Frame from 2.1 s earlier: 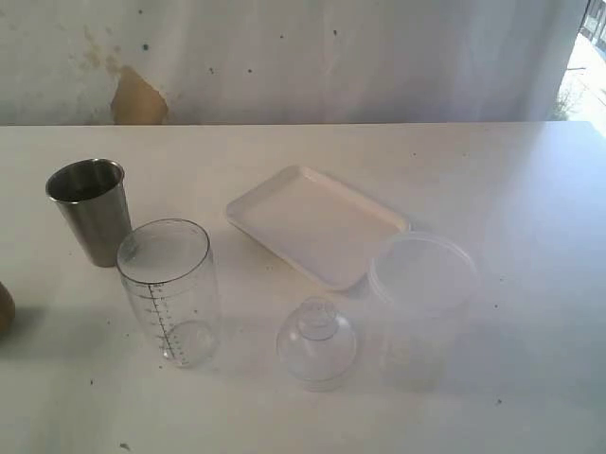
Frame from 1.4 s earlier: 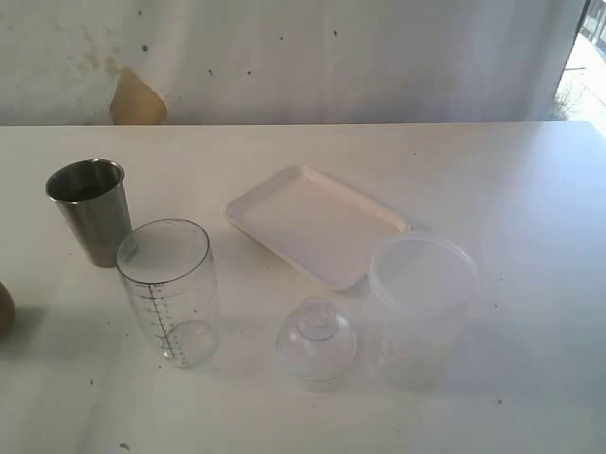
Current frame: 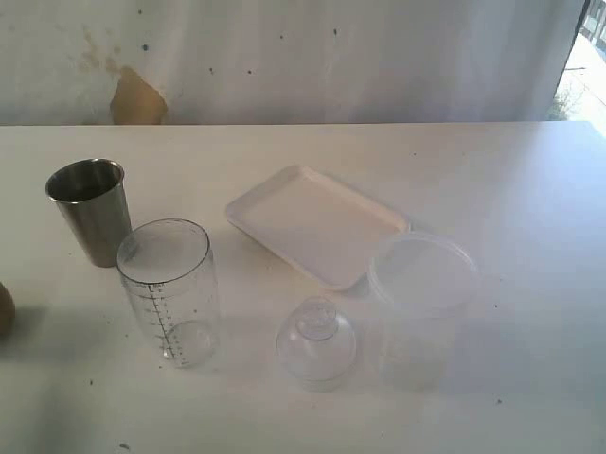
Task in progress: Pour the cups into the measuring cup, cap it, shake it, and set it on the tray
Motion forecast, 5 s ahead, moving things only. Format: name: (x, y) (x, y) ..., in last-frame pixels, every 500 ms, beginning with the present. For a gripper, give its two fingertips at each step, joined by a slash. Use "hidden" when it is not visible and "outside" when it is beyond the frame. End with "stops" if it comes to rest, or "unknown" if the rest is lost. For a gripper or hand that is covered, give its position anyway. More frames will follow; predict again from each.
brown wooden cup: (2, 308) (2, 308) (2, 308) (1, 308) (0, 306) (6, 278) (8, 227) (42, 173) (113, 144) (136, 147) (138, 133)
brown chunks and gold pieces: hidden hidden hidden hidden hidden hidden hidden hidden (100, 118) (132, 132) (145, 137)
robot's left gripper: outside outside/(6, 344) outside/(14, 330) outside/(24, 313) outside/(14, 298) outside/(53, 300) outside/(29, 250) (6, 140)/(80, 168) (99, 126)/(158, 172) (128, 117)/(174, 183) (134, 95)/(176, 169)

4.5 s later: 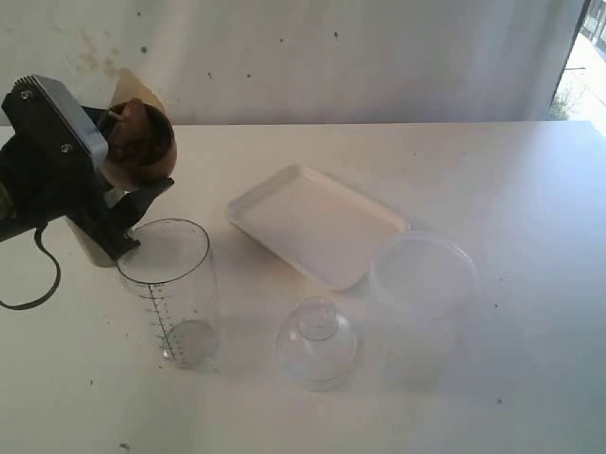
brown wooden cup: (136, 147) (138, 133) (138, 131) (134, 139) (119, 130) (101, 142) (119, 155) (134, 166) (136, 169) stops
brown chunks and gold pieces: (132, 132) (145, 137) (145, 134) (140, 146) (126, 135) (109, 147) (126, 166) (142, 186) (144, 196) (143, 200) (162, 271)
robot's left gripper: (128, 117)/(174, 183) (134, 95)/(176, 169) (134, 93)/(176, 167) (128, 100)/(165, 174) (113, 87)/(157, 161) (98, 101)/(141, 177) (120, 99)/(156, 181) (142, 121)/(162, 201) (149, 121)/(157, 198) (153, 123)/(153, 195) (159, 128)/(148, 191)

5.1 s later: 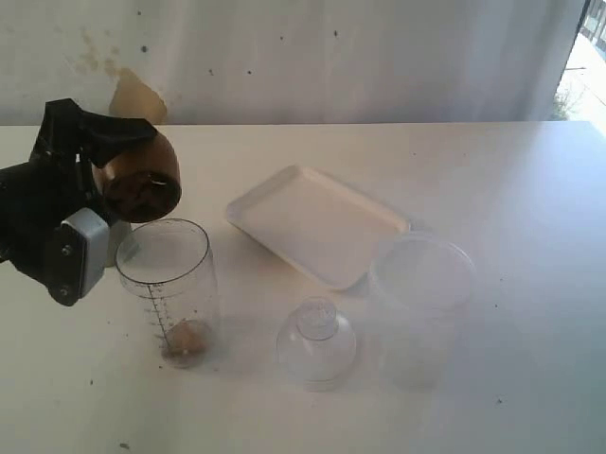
brown wooden cup: (137, 174) (144, 159) (143, 168) (152, 166) (151, 171) (147, 163) (135, 125) (129, 105) (116, 104) (49, 116) hidden
brown chunks and gold pieces: (167, 288) (180, 327) (184, 329) stops
robot's left gripper: (161, 129)/(147, 190) (167, 112)/(156, 171) (169, 127)/(147, 176) (183, 128)/(161, 170) (184, 144)/(153, 175) (169, 121)/(163, 187) (127, 77)/(183, 149) (133, 79)/(189, 144) (135, 91)/(190, 132) (50, 129)/(118, 145) outside

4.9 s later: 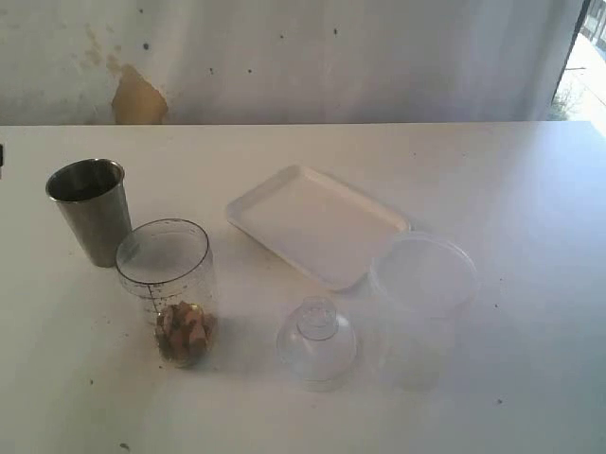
brown wooden cup: hidden hidden (2, 210) (24, 199) (37, 193) stops
robot's left gripper: outside/(1, 150) outside outside/(26, 217) (28, 188)/(77, 199) (25, 189)/(76, 197) outside/(64, 195) outside/(58, 198) (45, 224)/(107, 252) (50, 224)/(109, 253) (67, 200)/(122, 235) (89, 180)/(141, 215)

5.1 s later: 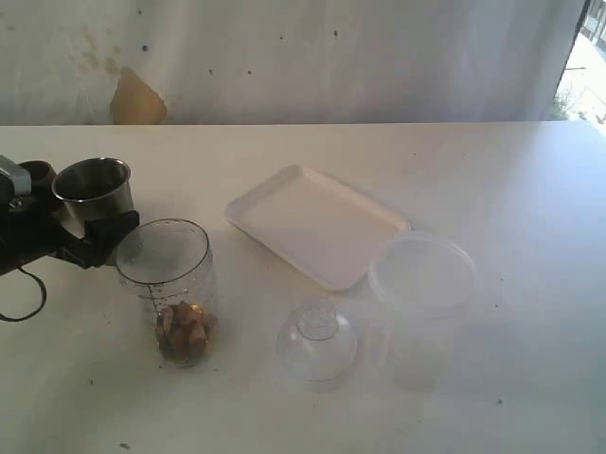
steel cup: (98, 210) (98, 210) (98, 210) (98, 210) (98, 210) (98, 210) (98, 210) (98, 210) (101, 210) (102, 200) (97, 171)
robot's left gripper: (92, 182)/(142, 215) (94, 178)/(144, 209) (94, 179)/(144, 209) (93, 185)/(143, 216) (94, 181)/(143, 206) (94, 180)/(143, 207) (94, 174)/(146, 204) (98, 172)/(151, 202) (104, 176)/(144, 199) (116, 182)/(152, 206) (105, 134)/(143, 161)

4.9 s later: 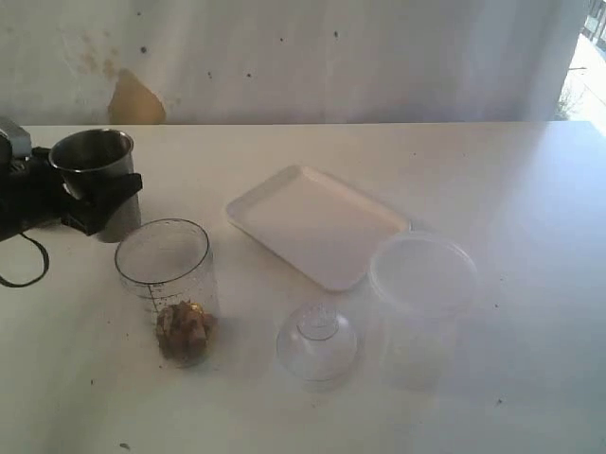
steel cup: (99, 184) (90, 135) (85, 151) (85, 160) (85, 164) (85, 165) (100, 162) (116, 159) (120, 163) (124, 166) (126, 166)
robot's left gripper: (108, 151)/(146, 177) (105, 96)/(142, 133) (106, 108)/(141, 154) (104, 119)/(141, 178) (109, 129)/(144, 189) (103, 123)/(142, 178) (124, 113)/(162, 160) (135, 118)/(170, 173) (146, 129)/(175, 196) (148, 129)/(174, 200) (149, 129)/(174, 202)

